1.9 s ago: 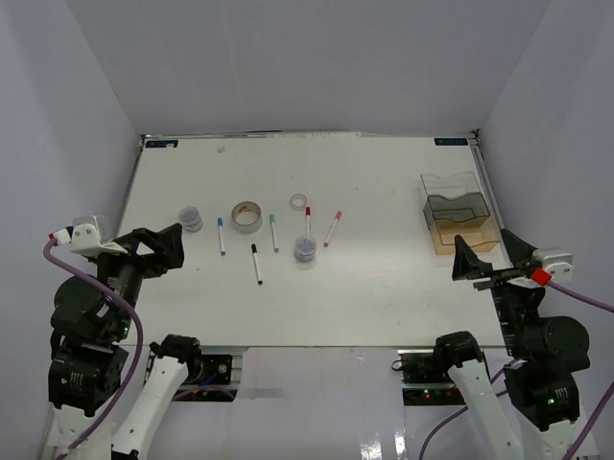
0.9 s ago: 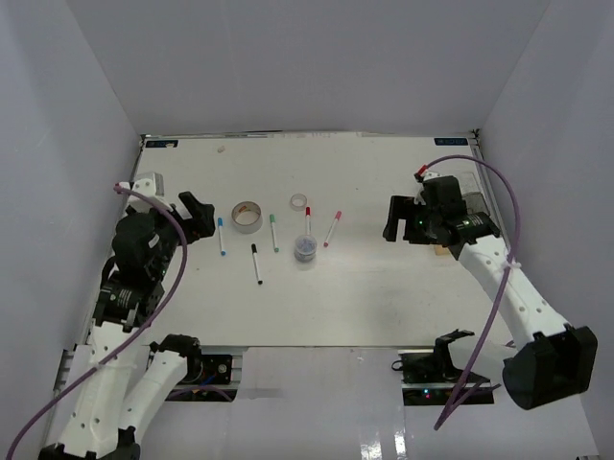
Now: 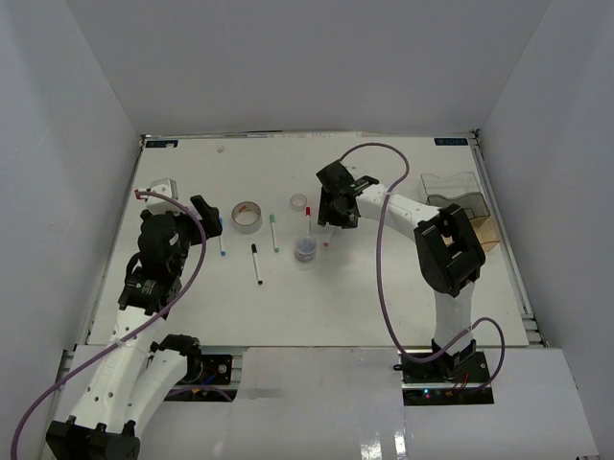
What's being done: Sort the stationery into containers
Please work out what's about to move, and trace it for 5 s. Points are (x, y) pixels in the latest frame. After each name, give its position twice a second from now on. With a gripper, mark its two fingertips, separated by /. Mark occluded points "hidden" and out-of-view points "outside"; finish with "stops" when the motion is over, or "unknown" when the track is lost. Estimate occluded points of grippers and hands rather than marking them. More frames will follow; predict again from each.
pink-capped marker: (333, 229) (333, 229) (354, 235) (439, 228) (467, 237) (466, 230) (462, 237) (461, 238) hidden hidden hidden
robot's left gripper: (184, 216)/(216, 209) (186, 216)/(218, 209) (187, 216)/(218, 209) (187, 216)/(219, 209) (188, 216)/(219, 209) (189, 216)/(220, 209) (191, 217)/(222, 210) (214, 246)/(241, 236) (214, 263)/(238, 252) (213, 247)/(233, 239) (219, 243)/(222, 242)
robot's right gripper: (325, 224)/(342, 226) (330, 228)/(338, 229) (351, 234)/(353, 234) (440, 225)/(442, 226) (468, 237)/(469, 239) (467, 230)/(467, 232) (464, 218)/(472, 236) (450, 204)/(472, 225) (427, 213)/(450, 225) (418, 214)/(442, 223) (415, 216)/(439, 223)

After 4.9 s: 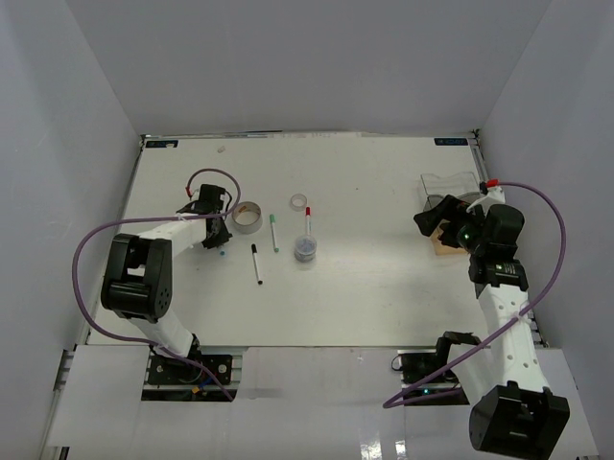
blue-capped marker: (220, 237) (254, 225) (302, 235) (323, 238) (325, 233) (331, 229) (409, 229) (456, 229) (467, 230) (461, 228) (457, 231)
robot's left gripper: (219, 243)/(222, 242) (238, 229)/(240, 228) (307, 248)/(309, 249) (321, 245)/(323, 246) (323, 241)/(325, 242) (320, 238)/(331, 242) (275, 240)/(304, 239) (235, 258)/(265, 251) (233, 261)/(263, 254) (232, 263)/(261, 256) (233, 267)/(262, 259)
robot's right gripper: (416, 216)/(440, 224) (385, 224)/(407, 223) (328, 231)/(346, 225) (320, 227)/(334, 225) (321, 226)/(329, 226) (324, 224)/(325, 224) (413, 218)/(415, 219) (474, 239)/(475, 242) (474, 223)/(475, 226) (473, 220)/(474, 224) (470, 211)/(478, 232)

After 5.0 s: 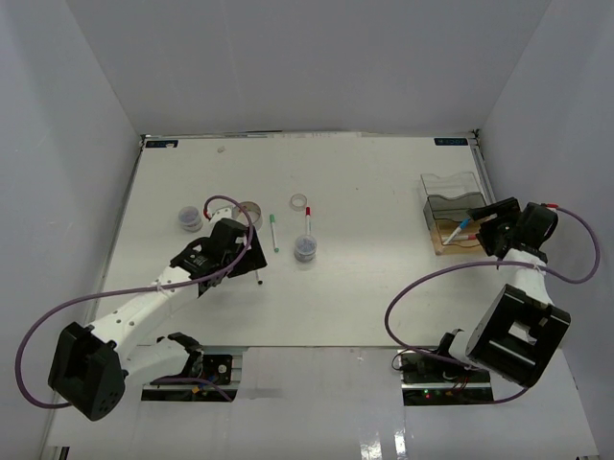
black-capped marker: (257, 264) (257, 264) (256, 264) (253, 263) (274, 247) (292, 240) (303, 238) (312, 229) (409, 208) (463, 208) (467, 218)
robot's left gripper: (233, 267)/(262, 259) (235, 276)/(263, 266) (234, 282)/(258, 273) (245, 276)/(252, 273) (263, 271)/(265, 271) (292, 254)/(294, 255) (298, 252)/(300, 253) (296, 243)/(310, 252) (264, 201)/(293, 205) (229, 211)/(257, 206) (224, 207)/(252, 203)
robot's right gripper: (470, 211)/(478, 232) (457, 202)/(477, 218) (435, 210)/(458, 219) (427, 213)/(450, 221) (384, 222)/(404, 222) (309, 241)/(325, 235) (293, 229)/(309, 226) (305, 222)/(307, 222) (415, 191)/(417, 192) (474, 204)/(477, 206) (473, 205)/(475, 207)

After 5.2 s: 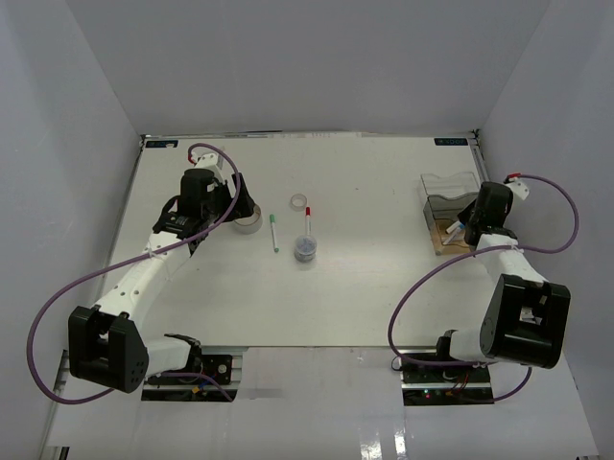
blue-capped marker: (456, 232) (459, 239) stops
black-capped marker: (465, 220) (468, 226) (464, 229) (459, 229) stops
robot's right gripper: (469, 212)/(472, 214) (476, 219)/(479, 221) (464, 219)/(466, 221) (457, 225)/(463, 232) (462, 222)/(475, 235) (461, 219)/(473, 229) (463, 218)/(475, 229) (464, 220)/(474, 230) (468, 218)/(477, 228) stops

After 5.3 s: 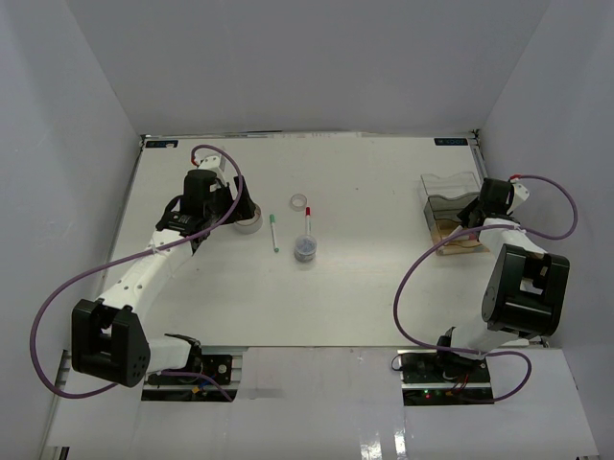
black-capped marker: (458, 230) (459, 236) (462, 243) (462, 244) (462, 244) hidden hidden (462, 244) stops
green-capped marker: (274, 233) (274, 233) (274, 233) (274, 233) (275, 233) (276, 233) (277, 236) (298, 228) (328, 231) (333, 235) (335, 236)
robot's left gripper: (225, 210)/(253, 206) (224, 210)/(253, 206) (225, 211)/(253, 206) (234, 222)/(261, 215) (262, 242)/(289, 235) (267, 236)/(284, 232) (277, 239)/(279, 239) (298, 232)/(299, 232) (324, 242)/(325, 243) (329, 244)/(330, 245) (330, 243)/(331, 244)
robot's right gripper: (467, 217)/(477, 226) (468, 221)/(478, 230) (469, 224)/(479, 233) (461, 194)/(477, 204) (425, 206)/(450, 214) (413, 209)/(442, 212) (407, 212)/(436, 213) (371, 223)/(393, 218) (327, 233)/(346, 228) (329, 225)/(341, 224) (330, 225)/(332, 225)

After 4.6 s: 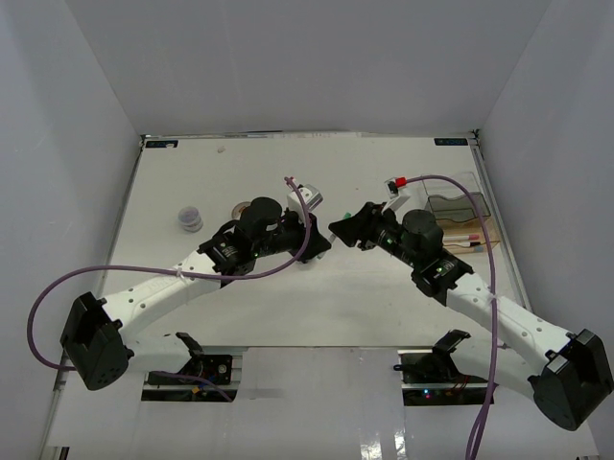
green-capped marker: (334, 236) (338, 235) (402, 223) (472, 234) (468, 231) (464, 235) (461, 238) (461, 239) (461, 239) hidden hidden
robot's left gripper: (330, 244)/(331, 245) (329, 241)/(332, 244) (305, 222)/(332, 231) (243, 221)/(270, 219) (240, 219)/(268, 217) (239, 219)/(267, 216) (238, 219)/(266, 216) (239, 219)/(267, 217) (259, 229)/(286, 222) (296, 223)/(318, 221) (300, 227)/(311, 227)
robot's right gripper: (329, 225)/(340, 224) (331, 225)/(333, 225) (400, 213)/(402, 215) (477, 227)/(479, 230) (477, 223)/(478, 226) (470, 228)/(471, 231) (469, 229)/(472, 239) (471, 217)/(482, 242) (446, 205)/(470, 220) (416, 224)/(441, 233) (408, 229)/(434, 235)

